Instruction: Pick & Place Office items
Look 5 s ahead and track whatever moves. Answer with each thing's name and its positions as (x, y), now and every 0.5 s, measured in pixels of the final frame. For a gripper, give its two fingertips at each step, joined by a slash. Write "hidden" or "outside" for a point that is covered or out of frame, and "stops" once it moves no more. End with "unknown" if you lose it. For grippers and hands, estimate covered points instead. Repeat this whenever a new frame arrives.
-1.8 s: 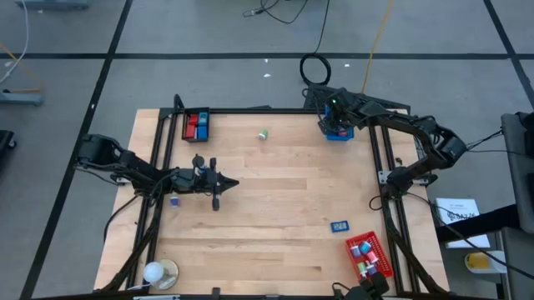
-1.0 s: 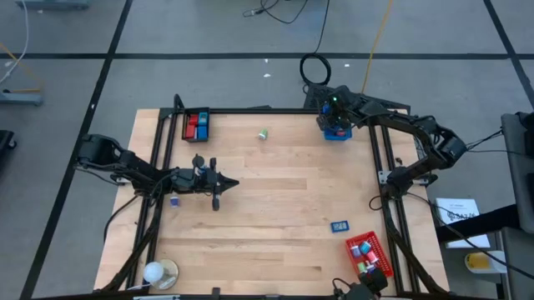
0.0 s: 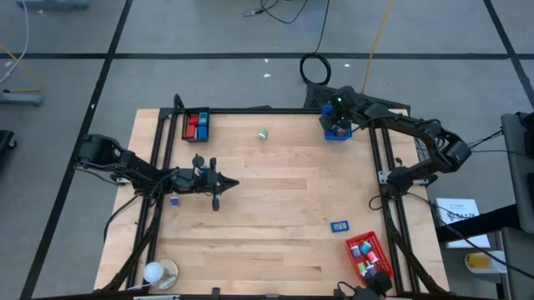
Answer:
robot's left gripper: (239, 182)/(239, 183) (239, 182)/(239, 183) (239, 182)/(239, 183) (239, 182)/(239, 183) (239, 182)/(239, 183) (239, 182)/(239, 183) (239, 182)/(239, 183) (244, 187)/(244, 188) (214, 211)/(215, 211) (172, 201)/(180, 207) (166, 199)/(179, 207)
robot's right gripper: (326, 115)/(337, 109) (341, 124)/(348, 120) (340, 137)/(341, 136) (340, 136)/(340, 136) (342, 130)/(342, 130) (340, 131)/(340, 131) (316, 144)/(316, 144) (307, 157)/(308, 157) stops

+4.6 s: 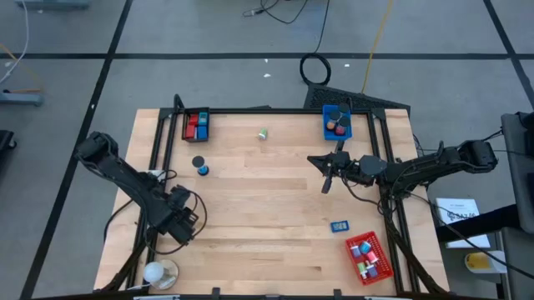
purple thread spool: hidden hidden hidden hidden hidden hidden (168, 216) hidden hidden hidden (265, 204)
robot's left gripper: (169, 199)/(180, 207) (166, 199)/(179, 207) (167, 197)/(177, 205) (181, 199)/(187, 206) (177, 200)/(183, 210) (177, 205)/(180, 210) (177, 207)/(177, 208) (165, 210)/(173, 222) (166, 214)/(170, 220) (209, 213)/(212, 219) (265, 193)/(267, 200)

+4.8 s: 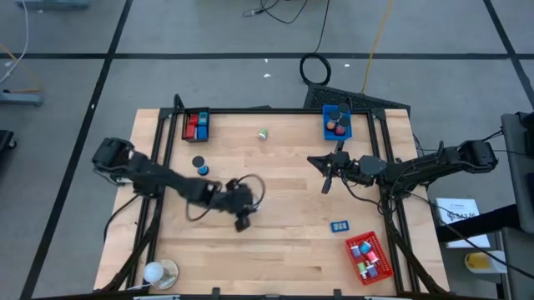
purple thread spool: (255, 206) (280, 202) (289, 202) (288, 205) (288, 206) (288, 206) (288, 206) (288, 206) hidden hidden hidden
robot's left gripper: (253, 204)/(255, 210) (278, 194)/(280, 200) (289, 197)/(290, 204) (285, 199)/(285, 208) (273, 206)/(273, 208) (262, 202)/(262, 202) (252, 201)/(252, 202) stops
robot's right gripper: (307, 158)/(307, 158) (307, 158)/(307, 158) (307, 158)/(307, 158) (307, 159)/(307, 159) (309, 159)/(309, 158) (297, 167)/(297, 167) (293, 180)/(294, 179) (284, 187)/(292, 179) (280, 210)/(288, 197) (284, 209)/(291, 197) (286, 207)/(293, 197)

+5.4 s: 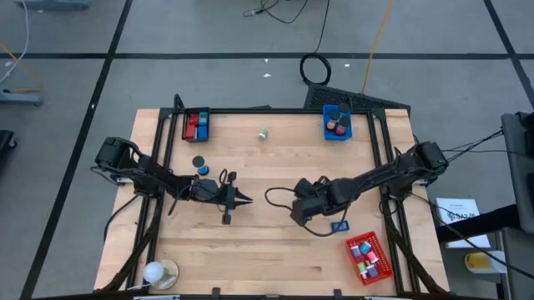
robot's right gripper: (297, 207)/(306, 195) (295, 213)/(304, 200) (295, 216)/(303, 204) (297, 213)/(300, 207) (300, 224)/(303, 218) (331, 248)/(336, 242) (353, 259)/(360, 254) (354, 258)/(360, 253) (354, 264)/(362, 259) (361, 259)/(367, 255) (343, 232)/(344, 232)

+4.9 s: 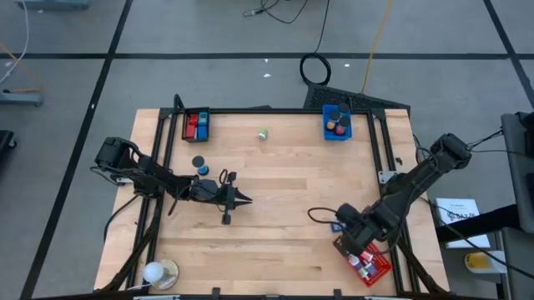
small blue box: (340, 226) (340, 226) hidden hidden hidden hidden hidden hidden (286, 197) (280, 195) (279, 197)
robot's left gripper: (252, 200)/(252, 202) (252, 200)/(252, 202) (252, 200)/(252, 202) (252, 201)/(252, 203) (252, 201)/(252, 203) (252, 201)/(252, 203) (252, 201)/(252, 203) (252, 201)/(252, 203) (254, 206)/(254, 207) (262, 203)/(259, 219) (275, 196)/(273, 218)
robot's right gripper: (348, 238)/(349, 237) (330, 211)/(332, 209) (328, 223)/(332, 215) (329, 229)/(333, 214) (333, 233)/(335, 218) (334, 231)/(334, 219) (333, 228)/(333, 219) (304, 213)/(305, 204) (278, 201)/(280, 192) stops

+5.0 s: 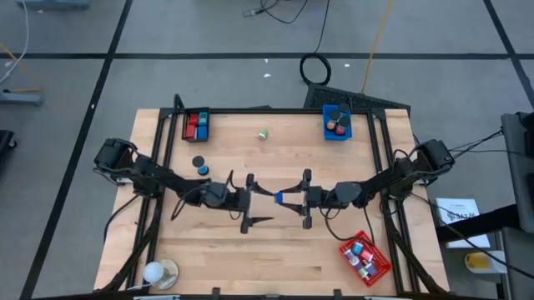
small blue box: (279, 197) (276, 197) (274, 196) (250, 177) (209, 136) (196, 116) hidden hidden (203, 123) stops
robot's left gripper: (275, 196)/(273, 218) (277, 190)/(277, 211) (283, 192)/(284, 204) (262, 177)/(264, 187) (196, 131)/(203, 136) (193, 117)/(200, 119) (193, 118)/(201, 120) (193, 118)/(202, 121) (201, 123)/(201, 123) (184, 154)/(184, 155) (191, 152)/(199, 165)
robot's right gripper: (280, 202)/(280, 192) (280, 203)/(280, 193) (280, 204)/(280, 194) (281, 192)/(284, 178) (280, 185)/(284, 175) (281, 180)/(282, 179) (281, 183)/(281, 182) stops

